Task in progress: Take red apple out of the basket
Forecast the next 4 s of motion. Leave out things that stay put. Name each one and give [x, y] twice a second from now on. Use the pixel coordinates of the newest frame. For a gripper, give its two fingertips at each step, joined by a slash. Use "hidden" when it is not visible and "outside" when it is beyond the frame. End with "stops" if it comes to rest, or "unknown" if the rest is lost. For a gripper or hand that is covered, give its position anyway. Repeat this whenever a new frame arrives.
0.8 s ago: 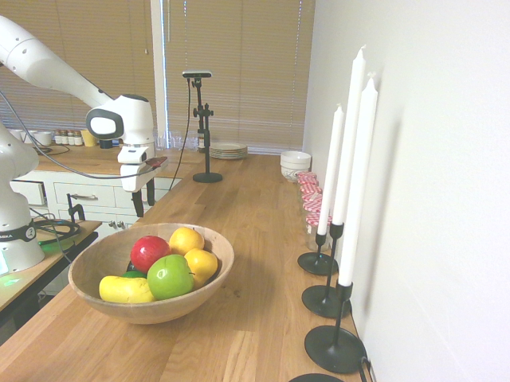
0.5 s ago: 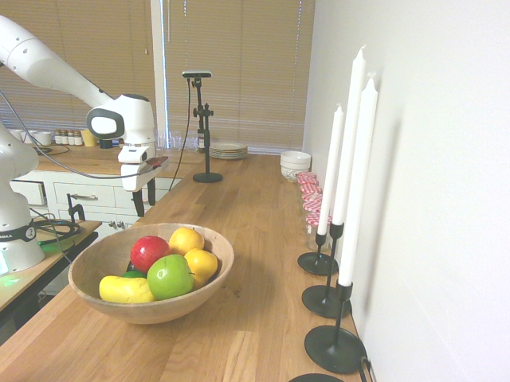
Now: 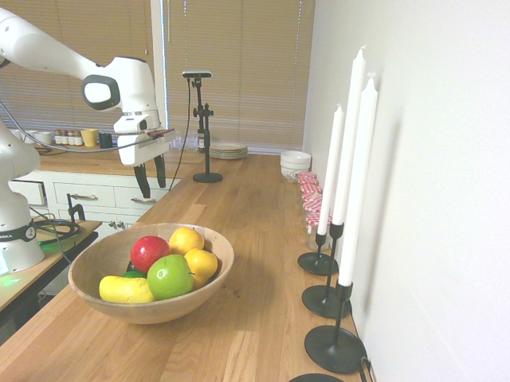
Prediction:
red apple: [150, 254] [150, 254] [151, 254] [152, 255] [156, 251] [160, 245] [189, 168] [201, 166] [198, 197]
robot gripper: [147, 197]/[163, 187] [133, 223]/[159, 208] [135, 242]/[161, 225] [136, 261]/[163, 241] [142, 265]/[168, 244] [151, 258]/[173, 238] [187, 175]/[198, 161] [201, 171]/[207, 159] [198, 203]/[205, 191]

